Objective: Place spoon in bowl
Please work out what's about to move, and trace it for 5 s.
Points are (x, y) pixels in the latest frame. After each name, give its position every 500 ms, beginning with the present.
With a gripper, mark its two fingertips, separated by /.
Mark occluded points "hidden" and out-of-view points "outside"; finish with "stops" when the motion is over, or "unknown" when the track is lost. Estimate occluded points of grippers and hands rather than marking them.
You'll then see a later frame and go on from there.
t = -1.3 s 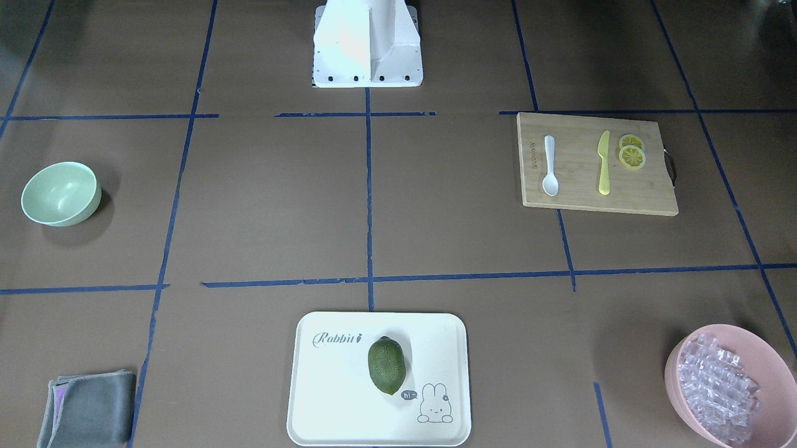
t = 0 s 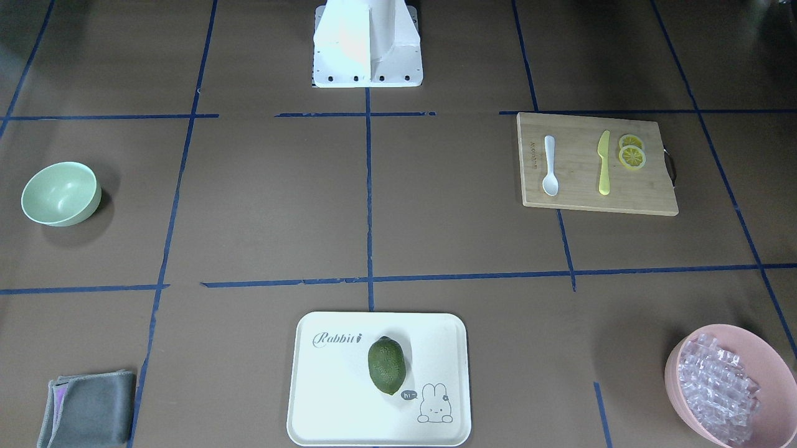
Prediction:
mint green bowl: (61, 194) (61, 194) (61, 194) (61, 194) (61, 194) (61, 194) (63, 196) (65, 198) (73, 192) (91, 174) (120, 160)
robot's right gripper: outside outside outside outside outside (35, 193)/outside (53, 203)/(12, 202) (48, 204)/(28, 204) (43, 199)/(41, 200) (35, 182)/(33, 182) (117, 161)/(114, 161)

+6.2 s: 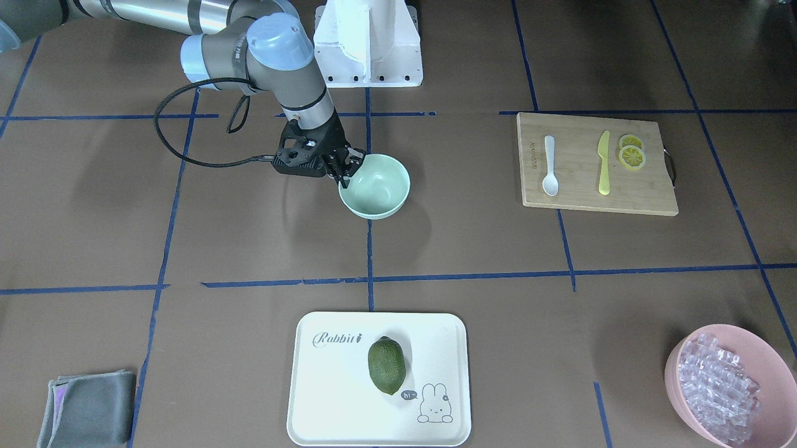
robot's left gripper: outside outside outside outside outside/(796, 122) (725, 123)/(678, 122) (637, 134)/(593, 134) (591, 153)/(549, 154) (571, 167)/(532, 169) stops
robot's right gripper: (347, 187)/(345, 187) (348, 188)/(346, 188) (350, 189)/(338, 188) (362, 186)/(325, 182) (353, 178)/(312, 171) (336, 180)/(292, 173) (265, 184)/(214, 183) (162, 189)/(102, 195) (115, 189)/(52, 197) stops

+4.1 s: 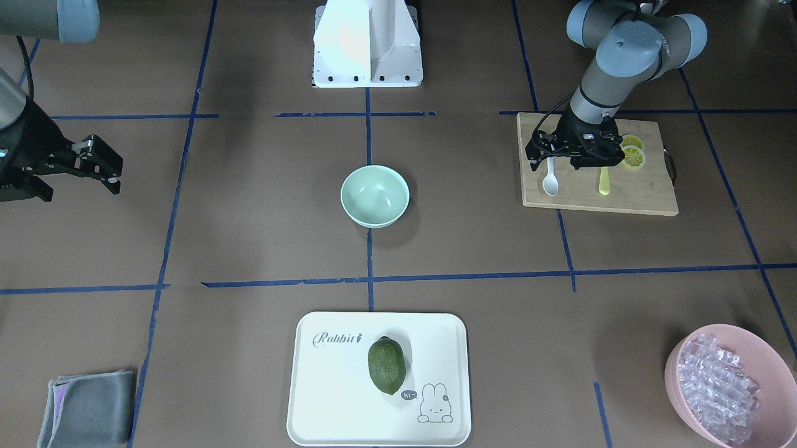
white plastic spoon: (550, 167) (550, 167) (550, 167) (550, 167) (550, 167) (550, 166) (550, 166) (534, 155) (509, 145) (447, 159) (385, 173)
robot's left gripper: (571, 167)/(532, 169) (572, 167)/(534, 169) (570, 168)/(534, 170) (566, 168)/(533, 169) (560, 168)/(534, 169) (555, 169)/(540, 169) (550, 168)/(544, 168) (552, 156)/(546, 156) (508, 144)/(501, 144) (411, 160)/(404, 160) (379, 175)/(372, 176)
robot's right gripper: (114, 189)/(51, 197) (113, 189)/(51, 197) (113, 190)/(50, 197) (112, 191)/(49, 197) (112, 191)/(50, 198) (112, 191)/(49, 198) (111, 191)/(48, 198) (110, 190)/(48, 197) (96, 192)/(32, 198) (19, 190)/outside outside

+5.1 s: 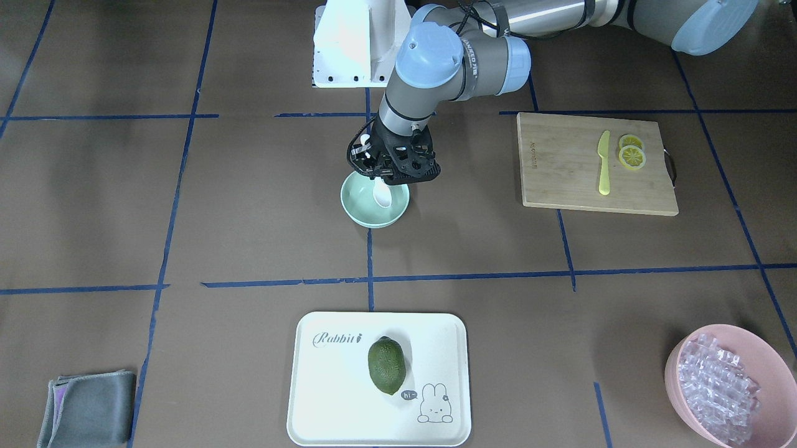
robot's left gripper: (378, 176)/(372, 177) (382, 175)/(365, 177) (401, 170)/(358, 176) (477, 159)/(431, 163) (610, 164)/(562, 163) (764, 176)/(713, 171) outside outside outside stops

